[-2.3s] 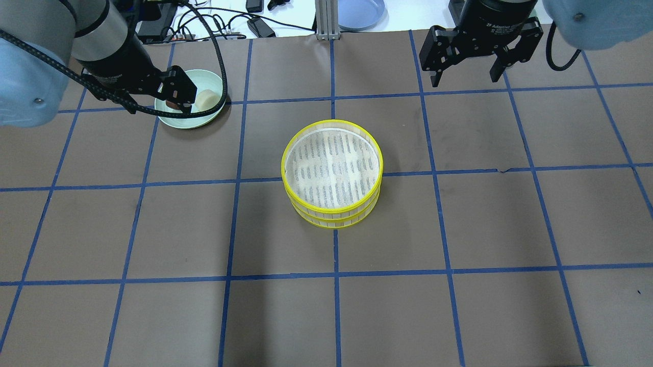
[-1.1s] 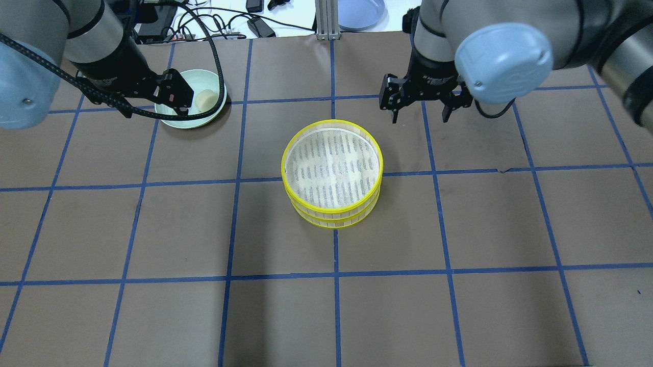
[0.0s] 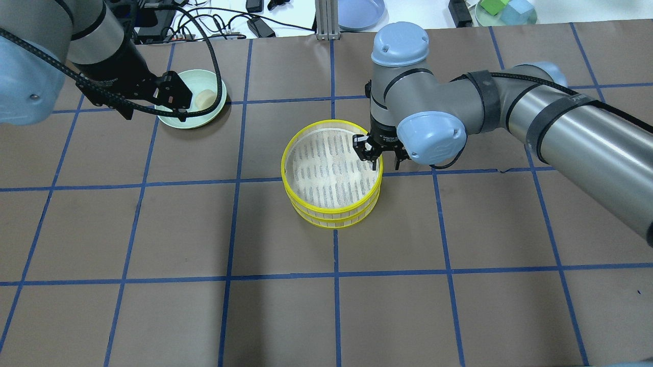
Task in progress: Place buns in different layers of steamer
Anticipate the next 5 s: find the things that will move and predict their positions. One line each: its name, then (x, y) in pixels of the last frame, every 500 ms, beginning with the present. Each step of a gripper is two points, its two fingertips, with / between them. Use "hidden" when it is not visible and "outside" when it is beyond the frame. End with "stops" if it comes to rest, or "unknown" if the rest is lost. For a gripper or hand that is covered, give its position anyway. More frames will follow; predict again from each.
yellow-rimmed steamer tray: (333, 169) (337, 161) (383, 143) (443, 137) stops
white bun: (206, 100) (206, 100) (206, 100) (206, 100) (206, 100) (205, 101) (203, 100) (201, 97) (210, 87) (244, 76) (292, 91)
robot's left gripper: (136, 115)/(184, 116) (145, 94)/(187, 96) (164, 79)/(200, 81) (187, 75)/(216, 86) (190, 74)/(214, 91) (193, 79)/(215, 97) (194, 86)/(211, 99) (201, 89)/(204, 91) (207, 76)/(209, 77) (244, 64)/(246, 64) (300, 90)/(303, 89)
robot's right gripper: (377, 163)/(394, 163) (389, 147)/(393, 147) (456, 127)/(460, 126) (498, 122)/(502, 122) stops

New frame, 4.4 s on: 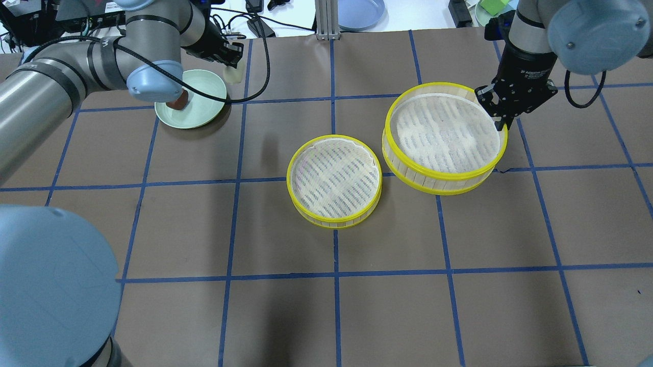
yellow-rimmed steamer tray: (445, 139) (445, 139) (445, 139) (445, 139) (445, 139) (419, 140) (369, 144) (351, 157) (341, 162) (335, 163) (334, 165)
white bun: (234, 72) (282, 87) (317, 124) (335, 156) (343, 163) (343, 163) hidden hidden hidden hidden hidden
robot's left gripper: (233, 65)/(235, 65) (290, 80)/(293, 80) (320, 129)/(322, 129) (324, 157)/(334, 154) (304, 158)/(336, 147) (253, 121)/(288, 110) (184, 90)/(219, 92) (155, 84)/(183, 97) (154, 88)/(180, 103) (162, 90)/(185, 104) (170, 95)/(185, 103)
robot's right gripper: (498, 124)/(503, 124) (499, 124)/(503, 124) (499, 124)/(503, 124) (499, 124)/(503, 124) (499, 124)/(503, 124) (491, 126)/(495, 126) (424, 138)/(428, 139) (402, 154)/(406, 154) (391, 159)/(394, 160) (383, 161)/(387, 161) (383, 163)/(386, 163)

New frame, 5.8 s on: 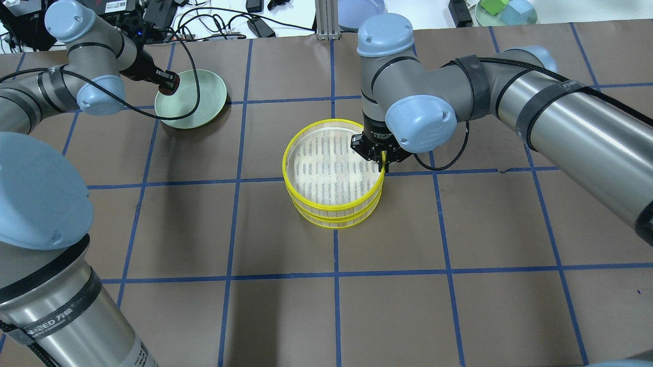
brown bun: (168, 84) (173, 77) (205, 69) (266, 102) (324, 135) (321, 154) (328, 177) stops
robot's left gripper: (170, 86)/(174, 87) (173, 78)/(176, 78) (214, 69)/(218, 68) (274, 92)/(278, 91) (323, 134)/(327, 132) (320, 152)/(342, 142) (309, 156)/(348, 139) (285, 138)/(324, 122) (201, 109)/(246, 102) (155, 106)/(204, 98) (141, 103)/(193, 99)
robot's right gripper: (383, 166)/(386, 166) (371, 156)/(401, 158) (372, 113)/(415, 118) (394, 84)/(441, 90) (430, 95)/(482, 96) (418, 96)/(471, 96) (415, 74)/(471, 74) stops

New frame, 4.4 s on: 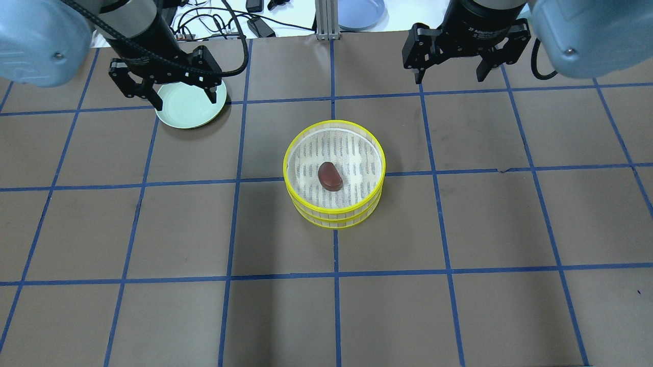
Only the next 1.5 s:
robot's left gripper: (162, 107)/(211, 100) (142, 103)/(194, 98) stops

